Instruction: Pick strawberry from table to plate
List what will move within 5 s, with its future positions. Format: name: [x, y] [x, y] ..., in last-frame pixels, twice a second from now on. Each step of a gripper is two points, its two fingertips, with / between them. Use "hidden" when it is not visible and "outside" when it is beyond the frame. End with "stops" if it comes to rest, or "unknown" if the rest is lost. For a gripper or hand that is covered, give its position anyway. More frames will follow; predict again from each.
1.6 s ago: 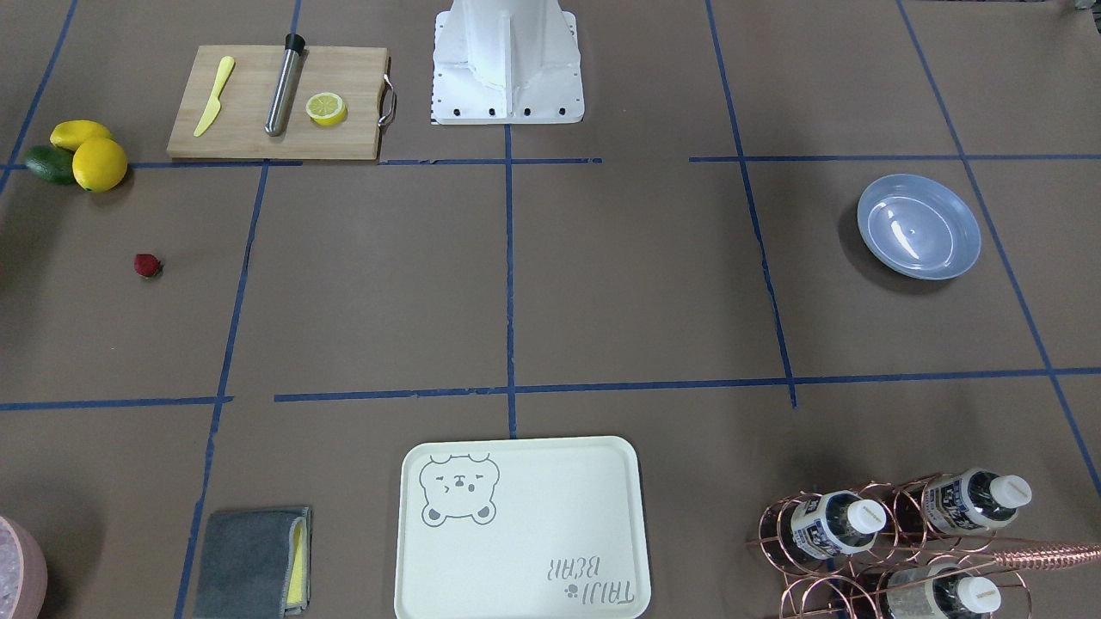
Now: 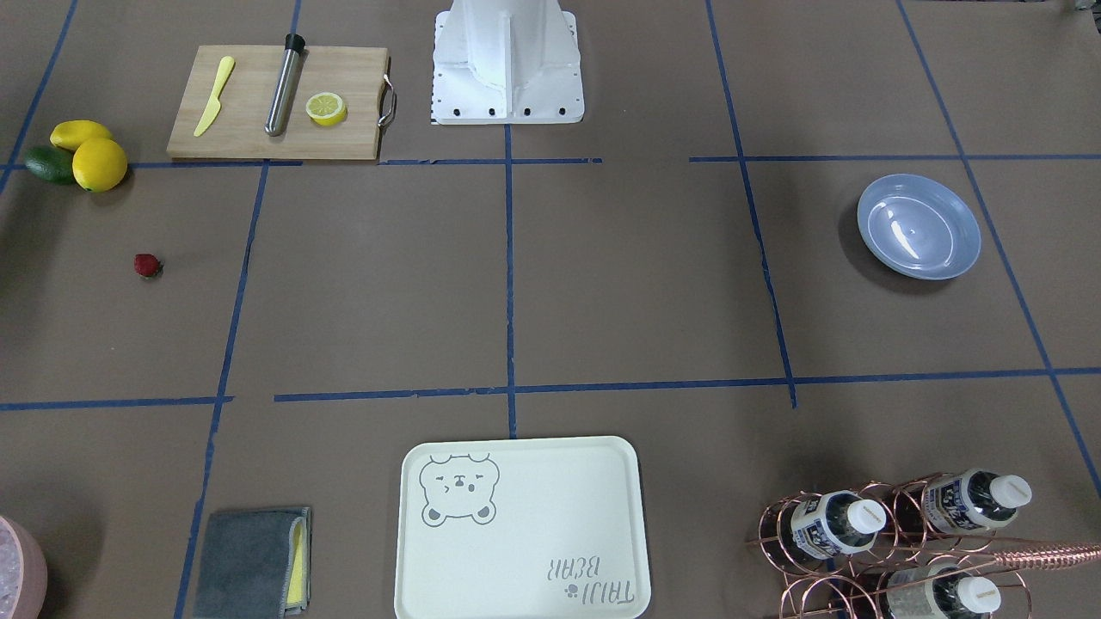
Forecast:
blue plate: [919, 227] [919, 227] [919, 227] [919, 227] [919, 227] [919, 227] [896, 230] [858, 235] [790, 243] [663, 254] [537, 266]
robot's left gripper: outside outside [1078, 291]/[1014, 261] [1026, 267]/[990, 254] [1006, 257]/[975, 246] [987, 253]/[958, 242] [973, 251]/[957, 245] [947, 254]/[945, 253] [833, 269]/[830, 268] [616, 277]/[614, 276] [575, 284]/[573, 283]

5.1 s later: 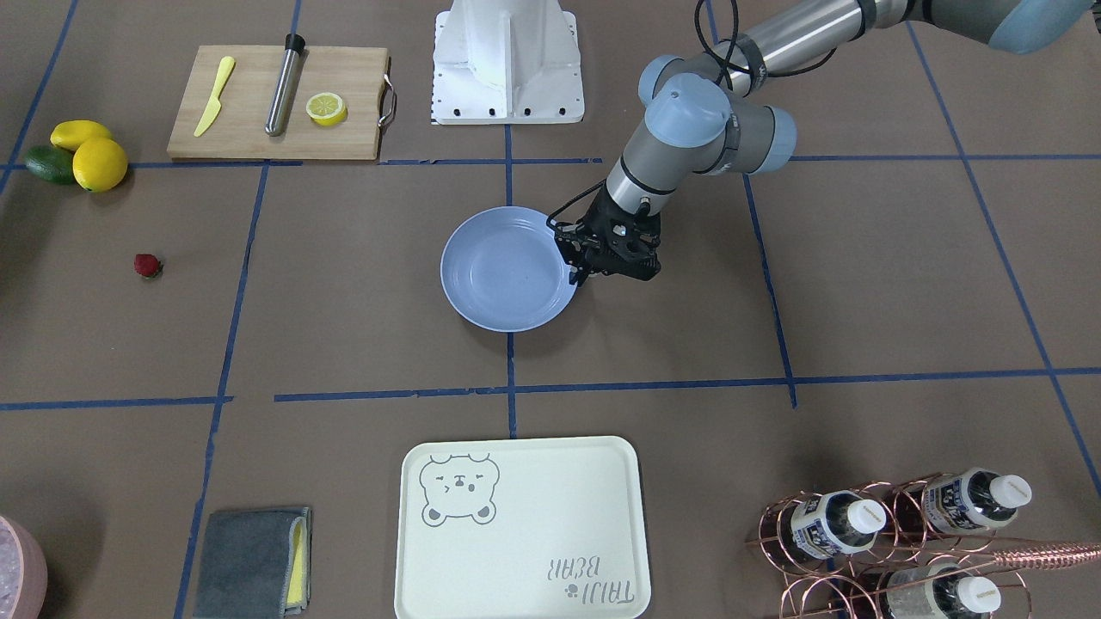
robot's left gripper: [574, 284]/[572, 283] [571, 283]/[569, 282] [572, 282]/[561, 278] [668, 307]/[612, 285] [995, 360]/[908, 332] outside outside outside outside stops
robot's right gripper: outside outside outside outside outside outside outside [40, 248]/outside [124, 242]/[55, 255] [167, 253]/[103, 265] [174, 258]/[111, 270]

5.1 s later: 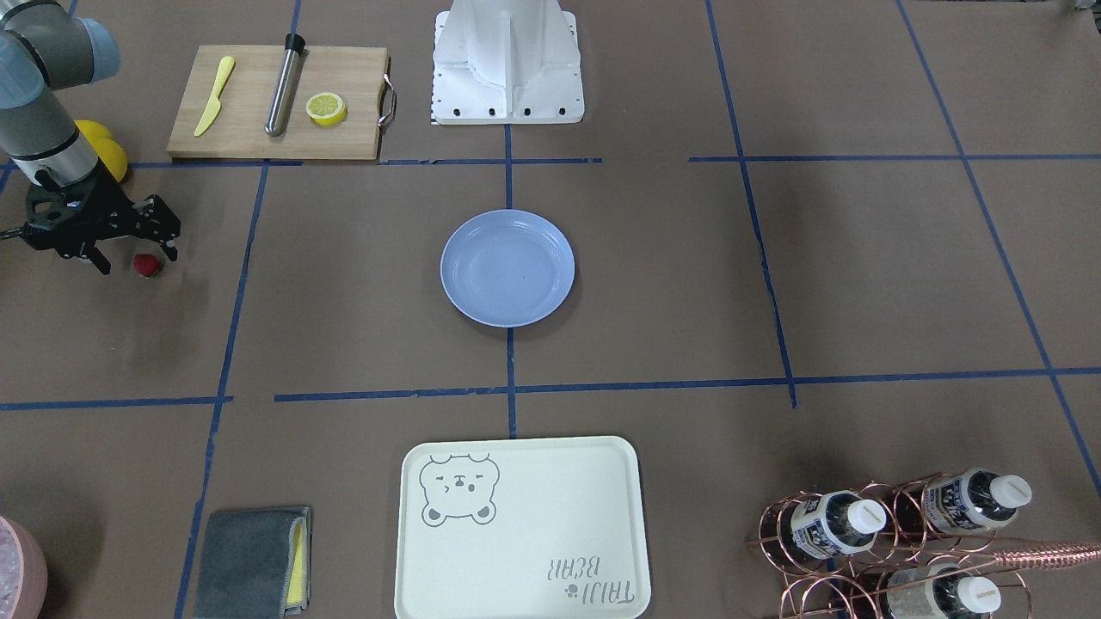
red strawberry: [148, 265] [148, 265] [148, 265] [222, 262] [323, 257] [425, 253] [487, 257] [505, 263] stops
robot's right gripper: [173, 259]/[110, 271] [167, 264]/[113, 273] [163, 267]/[122, 274] [170, 275]/[148, 279] [277, 291]/[256, 295] [427, 268]/[406, 270] [509, 267]/[489, 267] [515, 273]/[495, 273] [513, 275]/[493, 274] [515, 277]/[486, 276] [529, 273]/[483, 272]

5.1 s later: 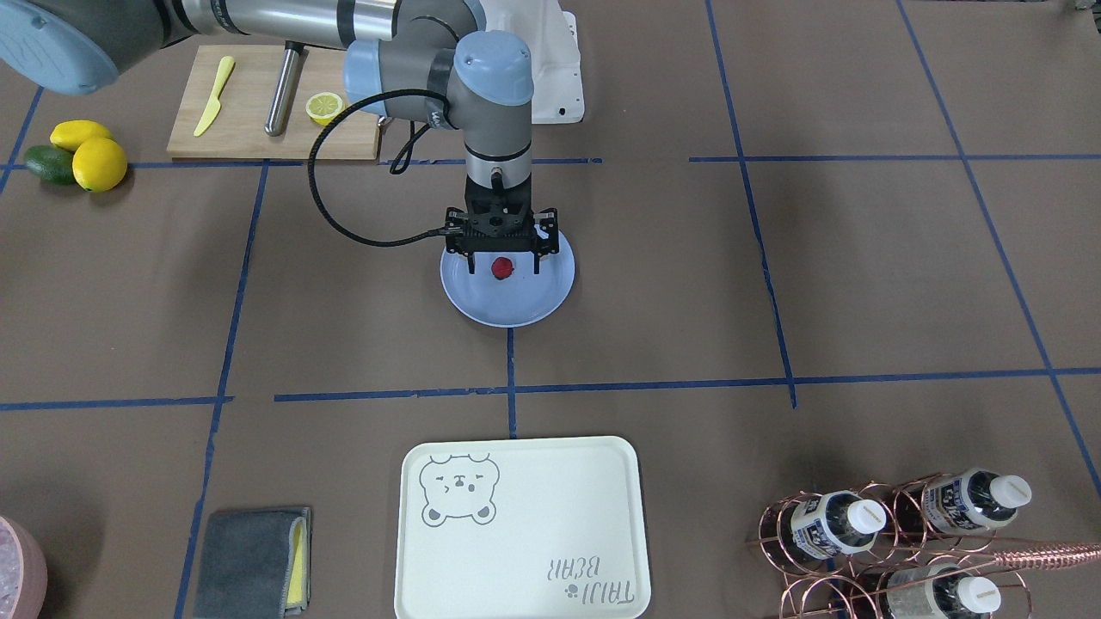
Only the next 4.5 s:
robot's right gripper: [532, 273]/[475, 273] [403, 319]/[330, 325] [70, 361]/outside outside outside outside stops

